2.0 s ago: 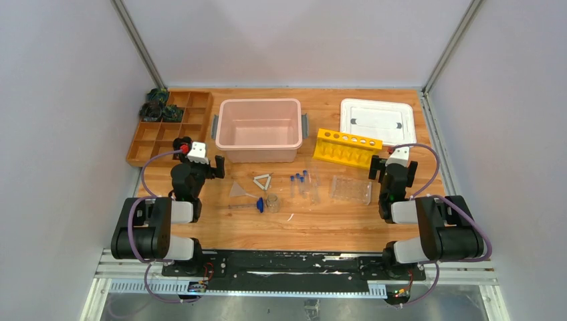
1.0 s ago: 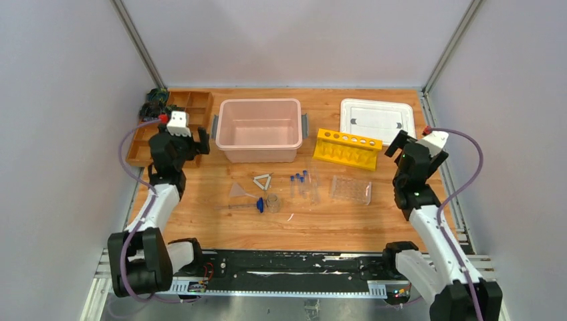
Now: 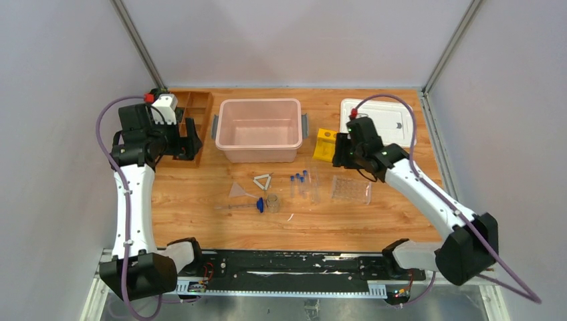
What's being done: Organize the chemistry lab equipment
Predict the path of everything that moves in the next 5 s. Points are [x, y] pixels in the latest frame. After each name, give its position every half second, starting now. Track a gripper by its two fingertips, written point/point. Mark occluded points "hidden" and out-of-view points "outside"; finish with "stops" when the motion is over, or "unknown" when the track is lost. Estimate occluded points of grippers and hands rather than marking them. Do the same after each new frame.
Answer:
clear glass test tube: [312, 187] [312, 187] [312, 187] [312, 187] [312, 189] [311, 190] [306, 185] [289, 165] [250, 153] [238, 148] [236, 150]
robot's left gripper: [175, 142]/[201, 143] [174, 143]/[201, 143] [176, 144]/[202, 145] [177, 143]/[203, 145] [178, 141]/[204, 143] [176, 142]/[203, 145] [178, 144]/[204, 147] [203, 139]/[224, 146] [231, 146]/[243, 156] [237, 153]/[242, 158] [239, 158]/[242, 160]
robot's right gripper: [334, 160]/[347, 161] [312, 167]/[316, 167] [308, 167]/[311, 166] [307, 167]/[311, 167] [308, 173]/[312, 173] [307, 174]/[311, 174] [305, 165]/[309, 165] [294, 153]/[298, 153] [245, 134]/[250, 133] [230, 130]/[235, 129] [231, 133]/[244, 132]

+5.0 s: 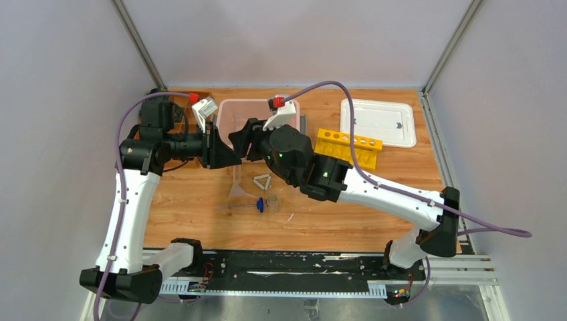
clear glass test tube: [236, 150] [235, 162] [239, 161] [317, 126] hidden hidden hidden hidden hidden hidden hidden
robot's left gripper: [239, 158]/[242, 160] [238, 164]/[241, 168] [234, 161]/[242, 170] [215, 149]/[237, 159] [203, 148]/[228, 156] [203, 150]/[228, 158] [203, 150]/[228, 158] [204, 150]/[229, 158] [203, 149]/[228, 157] [203, 147]/[228, 155] [202, 144]/[227, 153]
robot's right gripper: [231, 133]/[245, 132] [232, 136]/[247, 133] [240, 143]/[243, 143] [341, 107]/[345, 107] [365, 115]/[369, 115] [360, 111]/[364, 111] [359, 115]/[363, 116] [357, 122]/[361, 122] [356, 128]/[360, 129] [352, 132]/[363, 133] [338, 123]/[353, 125]

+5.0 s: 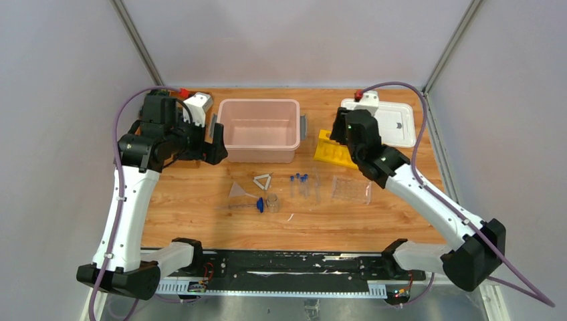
clear glass test tube: [317, 189] [317, 189] [317, 189] [317, 189] [316, 188] [308, 160] [258, 146] [241, 145] [239, 145] [239, 149] [239, 157]
robot's left gripper: [202, 144]/[227, 153] [200, 145]/[226, 154] [200, 145]/[226, 155] [199, 144]/[225, 154] [199, 143]/[225, 154] [204, 137]/[228, 153] [220, 143]/[236, 158] [234, 149]/[243, 156] [241, 149]/[244, 151] [241, 155]/[243, 156] [240, 161]/[241, 162]
robot's right gripper: [334, 124]/[349, 126] [312, 168]/[320, 168] [311, 172]/[321, 170] [311, 170]/[317, 170] [317, 170]/[319, 170] [308, 149]/[310, 149] [252, 134]/[254, 134] [237, 135]/[239, 135] [235, 136]/[237, 136] [231, 136]/[245, 136] [233, 149]/[241, 147]

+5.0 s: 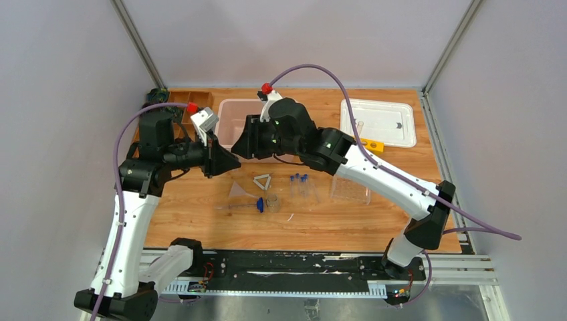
clear glass test tube: [239, 157] [253, 154] hidden hidden hidden hidden hidden hidden hidden hidden hidden
robot's left gripper: [240, 161]/[241, 162] [231, 153]/[246, 169] [223, 151]/[242, 165] stops
robot's right gripper: [233, 149]/[241, 148] [254, 141]/[255, 141] [339, 130]/[340, 130] [337, 131]/[338, 131] [336, 129]/[337, 129] [336, 132]/[337, 132] [336, 135]/[337, 135] [336, 137]/[337, 136] [336, 138]/[337, 138] [330, 141]/[340, 141] [320, 151]/[324, 151]

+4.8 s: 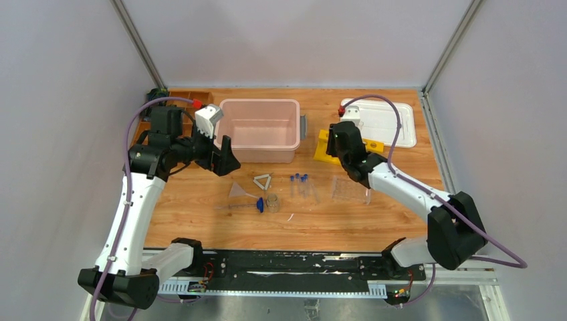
clear glass test tube: [315, 191] [315, 191] [315, 191] [315, 191] [310, 180] [278, 163] [251, 153] [243, 151] [243, 155] [249, 156] [262, 154]
robot's left gripper: [221, 152]/[240, 164] [219, 152]/[239, 164] [218, 151]/[239, 164] [218, 152]/[239, 164] [218, 151]/[238, 164] [233, 157]/[247, 171] [240, 151]/[251, 160] [246, 157]/[248, 159] [246, 162]/[248, 164] [245, 166]/[246, 168] [235, 156]/[249, 172]
robot's right gripper: [329, 141]/[336, 141] [309, 181]/[313, 181] [312, 186]/[315, 186] [313, 186]/[318, 185] [316, 178]/[316, 178] [276, 145]/[276, 145] [243, 140]/[243, 140] [242, 139]/[246, 139] [236, 145]/[247, 144] [239, 151]/[242, 151] [280, 140]/[280, 140]

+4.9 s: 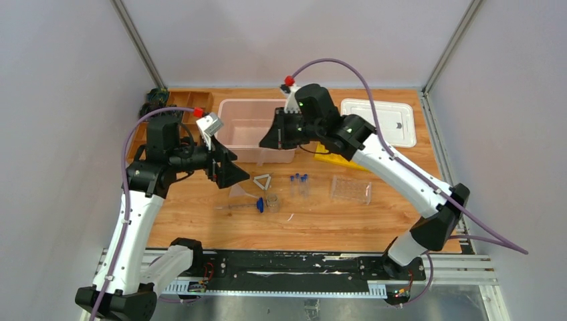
clear glass test tube: [262, 154] hidden [366, 135] [365, 136] [363, 138] [363, 139] [363, 139] hidden hidden [363, 139] [363, 139]
robot's left gripper: [237, 157]/[250, 174] [227, 152]/[245, 166] [226, 153]/[244, 167] [225, 153]/[243, 168] [225, 153]/[243, 168] [225, 153]/[243, 168] [225, 153]/[243, 168] [225, 153]/[243, 168] [225, 153]/[243, 168] [222, 154]/[241, 168] [216, 154]/[236, 170]
robot's right gripper: [263, 144]/[263, 144] [371, 145]/[372, 145] [373, 139]/[374, 139] [370, 139]/[370, 139] [368, 140]/[369, 140] [368, 142]/[368, 142] [367, 143]/[367, 143] [366, 146]/[367, 146] [361, 147]/[370, 149] [317, 157]/[320, 157] [308, 176]/[314, 176]

